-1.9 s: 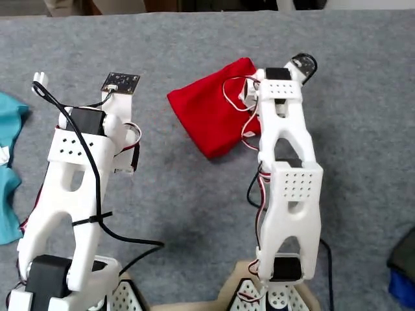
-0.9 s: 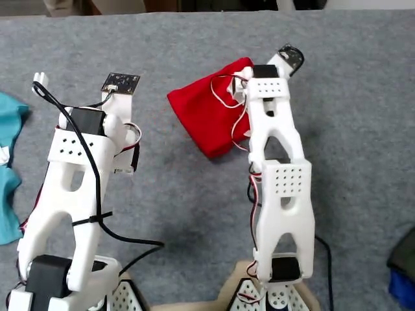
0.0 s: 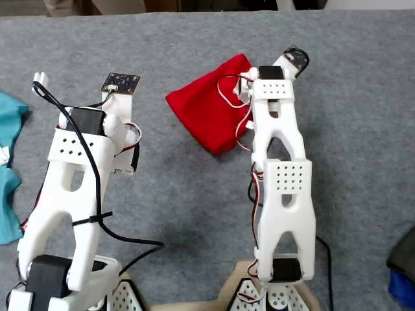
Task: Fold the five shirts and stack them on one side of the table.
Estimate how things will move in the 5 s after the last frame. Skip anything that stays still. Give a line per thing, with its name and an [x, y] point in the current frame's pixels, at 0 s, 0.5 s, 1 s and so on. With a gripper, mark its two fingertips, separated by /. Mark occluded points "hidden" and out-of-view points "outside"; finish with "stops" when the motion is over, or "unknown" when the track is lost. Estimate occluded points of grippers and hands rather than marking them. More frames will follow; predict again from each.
folded red shirt: [225, 104] [260, 108] [329, 118] [379, 163] [413, 205] hidden hidden hidden hidden hidden hidden
left gripper: [117, 171]/[124, 172] [117, 171]/[124, 172] [117, 171]/[124, 172] [117, 171]/[124, 172] [117, 171]/[125, 172] [121, 173]/[129, 173] [123, 174]/[131, 174] [123, 174]/[131, 174] [92, 156]/[104, 156] outside outside
right gripper: [258, 106]/[263, 110] [297, 100]/[302, 104] [366, 109]/[371, 113] outside outside outside outside outside outside outside [292, 142]/[302, 143]

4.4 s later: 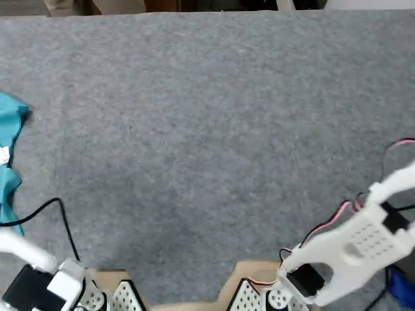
white shirt with black print: [3, 155] [3, 155] [3, 155] [3, 155] [3, 155] [3, 155] [3, 155] [3, 155] [3, 155] [29, 170] [96, 178]
left gripper: outside outside outside outside outside outside outside outside outside [64, 168]/[70, 167] [167, 211]/[172, 214]
right gripper: outside [293, 143]/[303, 144] [288, 140]/[298, 141] [283, 138]/[293, 137] [277, 139]/[287, 137] [270, 144]/[280, 142] [265, 147]/[274, 145] [261, 148]/[270, 146] [261, 148]/[270, 146] [276, 152]/[285, 150] [316, 164]/[326, 161]

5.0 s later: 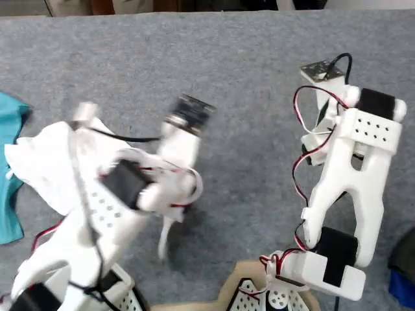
white shirt with black print: [96, 178] [117, 185] [117, 185] [117, 185] [117, 185] [117, 185] [117, 185] [120, 183] [135, 171] [157, 166] [170, 163]
left gripper: [167, 211]/[172, 214] [115, 165]/[152, 154] [19, 185]/[38, 169] [0, 196]/[15, 181] [21, 190]/[44, 173] [57, 184]/[82, 168] [60, 186]/[84, 171] [62, 191]/[88, 178] [65, 189]/[90, 176] [76, 177]/[101, 165] [83, 164]/[110, 152]
right gripper: [316, 164]/[326, 161] [289, 153]/[301, 148] [178, 139]/[193, 131] [120, 152]/[135, 141] [137, 147]/[153, 138] [155, 142]/[171, 134] [144, 165]/[158, 157] [149, 165]/[155, 162] [171, 148]/[177, 146] [208, 150]/[215, 147] [228, 143]/[239, 139]

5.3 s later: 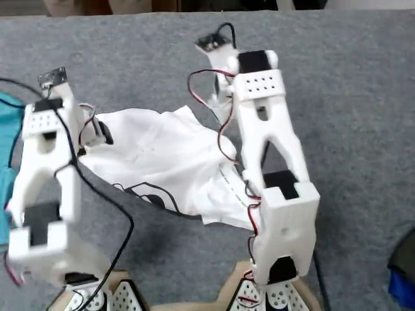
white shirt with black print: [170, 163] [170, 163] [169, 162] [169, 161] [167, 157] [167, 157] [164, 150] [154, 124] [102, 134] [70, 154] [64, 156]
left gripper: [83, 156]/[112, 144] [88, 159]/[109, 150] [79, 160]/[99, 151] [67, 161]/[86, 152] [51, 137]/[68, 125] [56, 144]/[71, 137] [48, 129]/[52, 127] [25, 93]/[31, 92] outside outside outside
right gripper: [225, 130]/[242, 124] [180, 126]/[197, 119] [186, 124]/[197, 120] [193, 118]/[198, 116] [194, 106]/[199, 104] [194, 106]/[199, 104] [196, 100]/[201, 99] [215, 66]/[221, 65] [277, 20]/[285, 20] [237, 29]/[264, 35] [177, 85]/[198, 88]

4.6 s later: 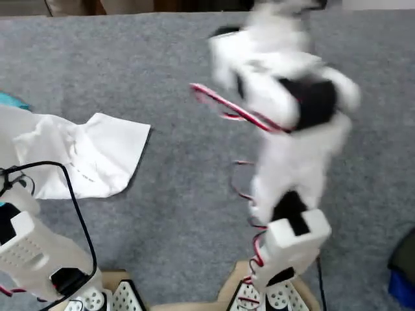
white shirt with black print: [67, 154] [63, 156] [60, 157] [74, 154] [136, 140] [191, 141] [211, 146] [203, 144] stops
left gripper: outside outside outside outside [79, 153]/[86, 152] [125, 143]/[133, 144] [139, 140]/[148, 141] [117, 145]/[125, 144] [111, 148]/[119, 147] stops
right gripper: [222, 32]/[254, 40] [166, 99]/[184, 100] [124, 151]/[130, 147] [145, 136]/[150, 133] [209, 112]/[214, 111] [263, 122]/[272, 121] [255, 130]/[274, 126] [213, 146]/[234, 141] [208, 147]/[227, 142] [207, 149]/[224, 144] [207, 146]/[217, 144]

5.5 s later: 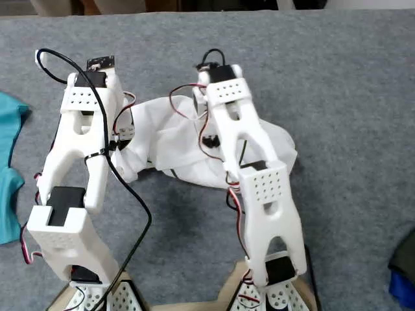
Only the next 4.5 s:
white shirt with black print: [202, 144] [202, 141] [156, 167] [111, 192] [65, 217] [66, 215] [67, 213] stops
left gripper: [113, 150]/[121, 150] [107, 141]/[114, 139] [72, 141]/[80, 140] [37, 141]/[46, 140] [3, 141]/[12, 141] [4, 132]/[14, 131] [6, 124]/[15, 121] [8, 123]/[17, 120] stops
right gripper: [209, 147]/[215, 146] [246, 89]/[252, 88] [291, 81]/[298, 80] [335, 72]/[345, 71] [379, 64]/[391, 63] [253, 135]/[267, 124] [128, 206]/[142, 185] [103, 216]/[115, 199] [104, 211]/[111, 202] [117, 194]/[124, 188]

